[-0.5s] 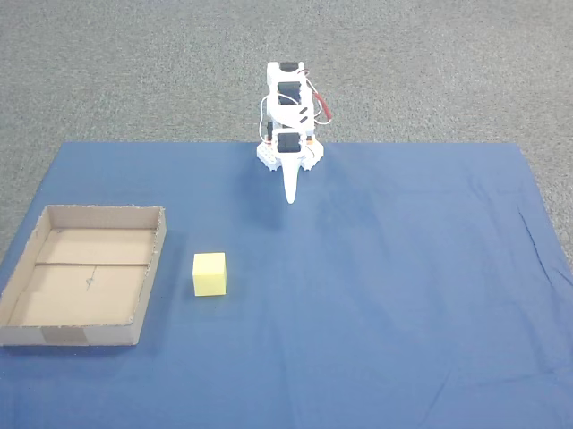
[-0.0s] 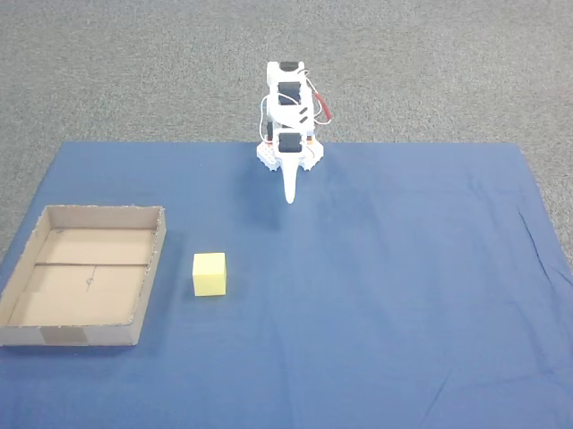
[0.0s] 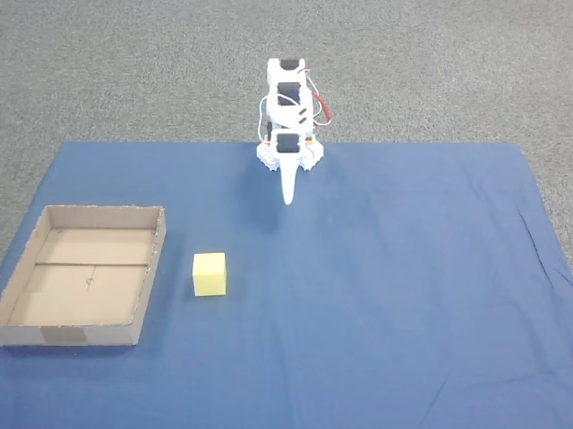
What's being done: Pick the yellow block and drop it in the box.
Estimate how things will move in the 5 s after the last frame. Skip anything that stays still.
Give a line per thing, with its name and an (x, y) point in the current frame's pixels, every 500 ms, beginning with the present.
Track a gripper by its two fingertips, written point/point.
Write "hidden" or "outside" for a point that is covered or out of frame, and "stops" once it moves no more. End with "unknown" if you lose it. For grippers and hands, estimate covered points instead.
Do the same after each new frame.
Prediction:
yellow block: (209, 273) (209, 273) (209, 273) (209, 273) (205, 262) (160, 184) (114, 239) (98, 260) stops
white robot gripper: (287, 204)/(287, 198) (258, 231)/(261, 221) (229, 259)/(234, 243) (203, 284)/(209, 263) (202, 273)/(206, 255) (153, 188)/(166, 181) (104, 245)/(122, 236) (126, 204)/(144, 203) (269, 203)/(272, 198) (289, 202)/(289, 198) (290, 202)/(290, 198)

